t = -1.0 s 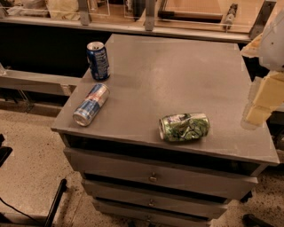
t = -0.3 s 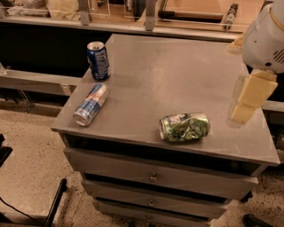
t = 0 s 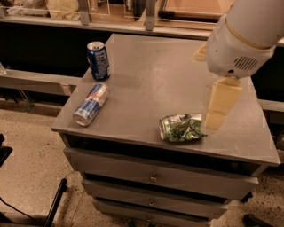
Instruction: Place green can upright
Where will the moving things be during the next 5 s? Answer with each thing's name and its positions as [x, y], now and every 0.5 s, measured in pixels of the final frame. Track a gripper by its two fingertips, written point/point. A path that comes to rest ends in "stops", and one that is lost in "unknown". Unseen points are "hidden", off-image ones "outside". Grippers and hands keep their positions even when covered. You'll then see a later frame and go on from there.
green can: [184, 127] [184, 127] [184, 127] [184, 127] [184, 127] [187, 125] [197, 117] [201, 107] [197, 103] [187, 93] [177, 83]
yellow-fingered robot gripper: [209, 132]/[194, 58] [186, 149]/[169, 77] [179, 163]/[163, 95] [175, 160]/[165, 98] [173, 151]/[165, 106] [174, 141]/[167, 111] [182, 133]/[174, 102] [189, 120]/[181, 92] [187, 114]/[181, 84] [177, 102]/[172, 74] [168, 90]/[163, 63]

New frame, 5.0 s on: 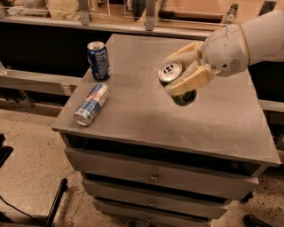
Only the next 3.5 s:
green can: [177, 83] [169, 84] [161, 85] [155, 86] [154, 87] [157, 92] stops
yellow-fingered robot gripper: [168, 90]/[163, 63] [160, 88]/[159, 64] [152, 85]/[154, 65] [147, 84]/[151, 66] [146, 86]/[150, 67] [151, 98]/[157, 73] [162, 115]/[171, 75] [185, 116]/[193, 68]

